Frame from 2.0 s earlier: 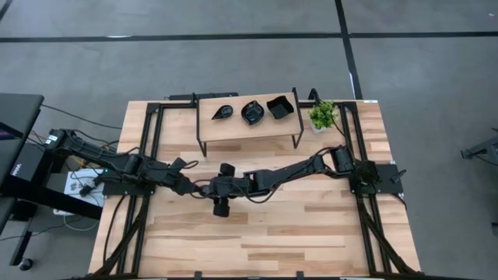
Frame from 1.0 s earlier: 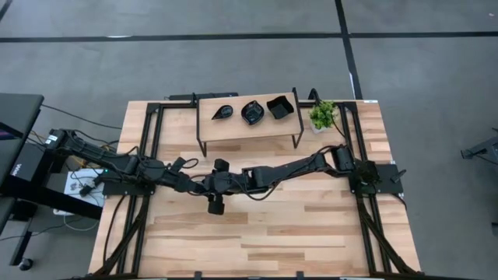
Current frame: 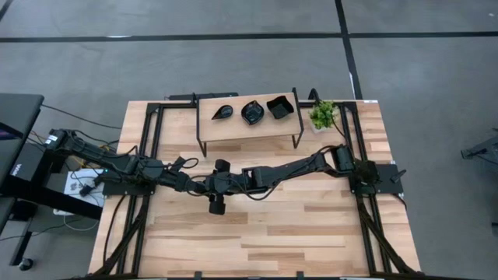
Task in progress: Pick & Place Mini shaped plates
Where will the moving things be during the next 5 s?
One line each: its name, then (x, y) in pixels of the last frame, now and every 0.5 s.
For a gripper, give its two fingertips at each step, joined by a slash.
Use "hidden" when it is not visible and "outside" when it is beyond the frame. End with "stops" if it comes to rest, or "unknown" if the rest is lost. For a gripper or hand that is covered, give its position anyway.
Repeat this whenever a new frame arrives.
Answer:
dark leaf-shaped mini plate: (207, 187) (207, 187) (207, 187) (207, 187) (207, 187) (208, 187) (209, 187) (210, 185) (211, 182) (208, 176) (192, 175)
robot's left gripper: (203, 187)/(204, 188) (203, 187)/(204, 188) (203, 188)/(204, 188) (203, 188)/(204, 188) (203, 188)/(204, 188) (204, 188)/(204, 188) (203, 188)/(204, 188) (204, 188)/(204, 188) (204, 186)/(204, 187) (203, 181)/(203, 182) (189, 179)/(188, 180)
robot's right gripper: (202, 192)/(204, 181) (202, 193)/(204, 181) (202, 193)/(204, 181) (202, 193)/(204, 181) (203, 193)/(204, 181) (205, 193)/(207, 182) (208, 191)/(209, 180) (212, 187)/(214, 175) (223, 167)/(227, 155) (229, 172)/(230, 159) (220, 172)/(220, 157)

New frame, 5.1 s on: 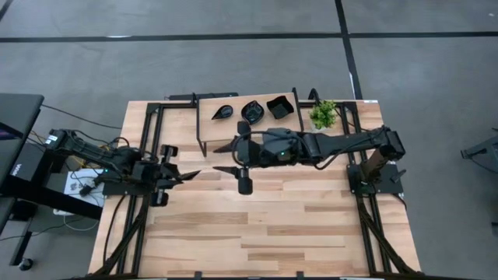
dark leaf-shaped mini plate: (188, 176) (177, 176) (171, 176) (174, 174) (176, 173) (176, 173) (177, 173) (177, 172) (177, 169) (179, 168) (190, 166)
robot's left gripper: (184, 181)/(184, 183) (166, 182)/(166, 183) (165, 181)/(164, 183) (170, 180)/(170, 182) (169, 180)/(169, 181) (169, 179)/(169, 181) (170, 178)/(169, 179) (176, 173)/(173, 177) (184, 171)/(176, 182) stops
robot's right gripper: (215, 169)/(215, 154) (192, 178)/(192, 165) (183, 176)/(183, 165) (183, 175)/(183, 166) (183, 174)/(183, 165) (183, 174)/(183, 169) (183, 173)/(183, 173) (183, 174)/(183, 173) (183, 173)/(183, 173) (185, 171)/(185, 171) (194, 171)/(194, 171)

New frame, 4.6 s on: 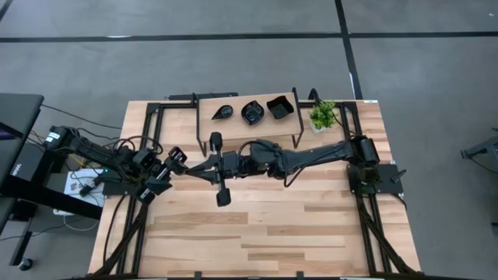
dark leaf-shaped mini plate: (180, 168) (192, 165) (222, 162) (237, 181) (239, 187) hidden hidden (228, 192) (224, 191) stops
robot's left gripper: (181, 175)/(173, 185) (182, 172)/(174, 183) (184, 170)/(175, 179) (212, 177)/(208, 187) (211, 169)/(210, 180) (217, 182)/(215, 192) (221, 188)/(218, 198) (222, 191)/(218, 201) (221, 193)/(217, 203) (221, 195)/(218, 202) (220, 197)/(219, 199)
robot's right gripper: (186, 171)/(186, 171) (198, 170)/(198, 170) (221, 170)/(221, 170) (236, 184)/(236, 184) (238, 192)/(238, 192) (237, 197)/(237, 197) (233, 194)/(233, 194) (229, 193)/(229, 193) (225, 194)/(225, 194) stops

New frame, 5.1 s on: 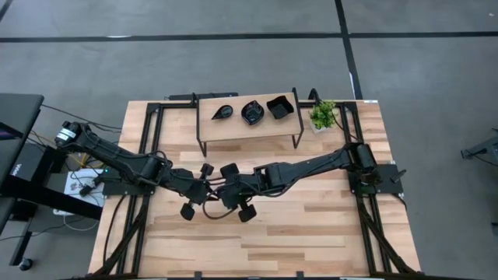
dark leaf-shaped mini plate: (222, 192) (221, 192) (221, 193) (222, 196) (220, 202) (214, 208) stops
robot's left gripper: (220, 198)/(219, 199) (220, 198)/(219, 199) (220, 198)/(219, 199) (220, 198)/(220, 199) (220, 198)/(219, 199) (219, 199)/(219, 200) (210, 199)/(210, 200) (197, 207)/(196, 215) (213, 200)/(212, 212) stops
robot's right gripper: (223, 196)/(223, 196) (223, 196)/(223, 196) (224, 196)/(224, 196) (225, 196)/(225, 196) (227, 194)/(227, 194) (231, 194)/(231, 194) (233, 194)/(233, 193) (241, 201)/(240, 197) (252, 202)/(250, 195) (260, 193)/(258, 187) (263, 191)/(261, 185)

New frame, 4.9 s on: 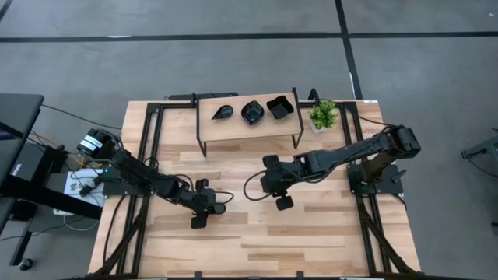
robot's right gripper: (263, 191)/(261, 185) (263, 191)/(261, 185) (262, 191)/(261, 185) (257, 183)/(255, 176) (259, 177)/(257, 169) (255, 177)/(253, 170) (249, 190)/(247, 182) (234, 201)/(232, 193) (234, 205)/(231, 190) (227, 205)/(224, 190) (226, 205)/(222, 190)

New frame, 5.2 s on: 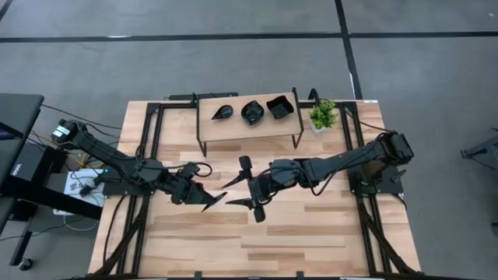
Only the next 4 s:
robot's right gripper: (226, 202)/(222, 188) (225, 197)/(222, 186) (225, 195)/(223, 188) (224, 192)/(222, 187) stops

